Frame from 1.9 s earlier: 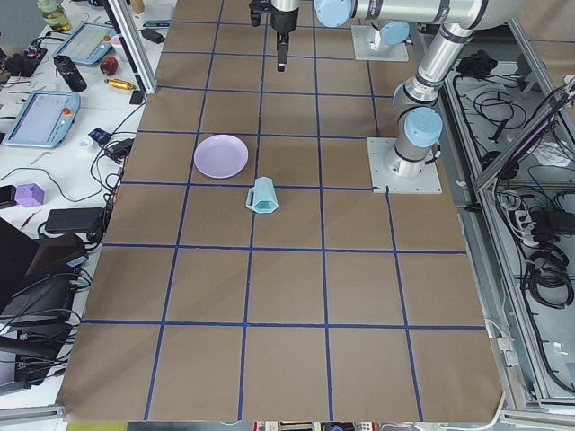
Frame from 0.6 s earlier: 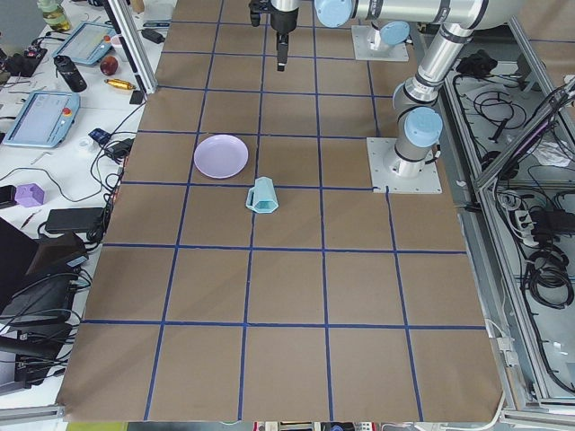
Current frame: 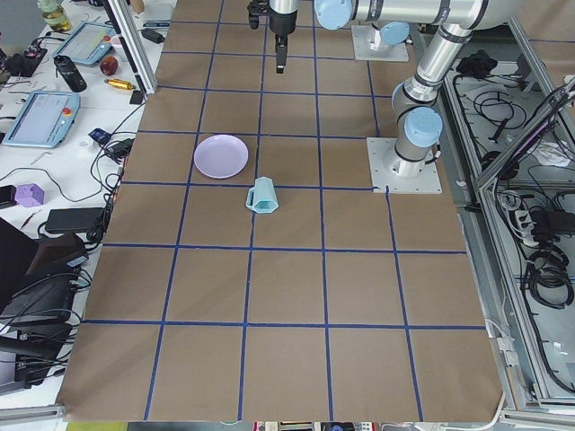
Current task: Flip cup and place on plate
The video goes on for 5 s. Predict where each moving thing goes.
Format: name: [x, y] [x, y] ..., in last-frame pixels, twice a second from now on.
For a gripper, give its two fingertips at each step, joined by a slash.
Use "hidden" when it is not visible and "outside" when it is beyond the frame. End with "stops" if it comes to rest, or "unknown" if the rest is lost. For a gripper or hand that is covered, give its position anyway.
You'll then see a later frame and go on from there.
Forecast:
robot's left gripper: [279, 73]/[279, 55] [273, 102]/[271, 80] [268, 136]/[266, 111] [264, 170]/[264, 143] [260, 194]/[261, 167] [264, 206]/[264, 180] [269, 206]/[268, 182] [269, 199]/[267, 178] [269, 192]/[268, 183] [268, 188]/[268, 185] [264, 180]/[264, 178]

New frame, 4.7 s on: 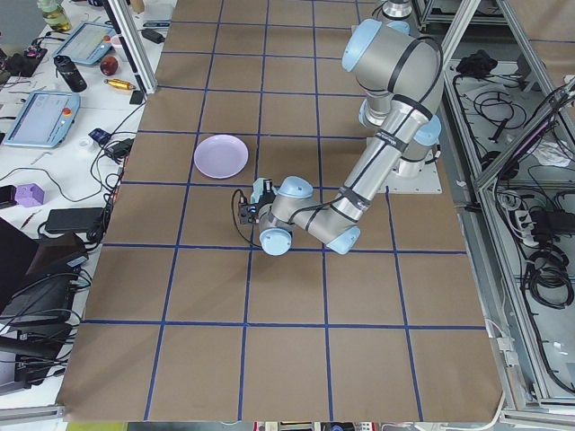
light blue faceted cup: [263, 194] [260, 180] [257, 167] [254, 153] [243, 150] [232, 146] [224, 146] [218, 147] stops
robot's left gripper: [267, 186]/[267, 184] [261, 173]/[261, 171] [258, 153]/[257, 151] [259, 141]/[259, 140] [249, 137]/[249, 135] [241, 135]/[242, 134] [231, 138]/[232, 137] [228, 139]/[229, 138] [229, 141]/[230, 140] [226, 144]/[234, 136] [225, 134]/[239, 120]

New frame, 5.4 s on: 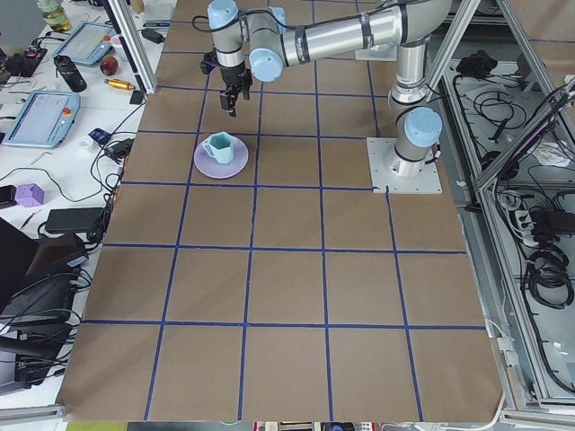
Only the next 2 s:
robot's left gripper: [234, 116]/[247, 101] [252, 96]/[261, 78] [271, 83]/[276, 65] [281, 77]/[282, 59] [280, 73]/[280, 55]

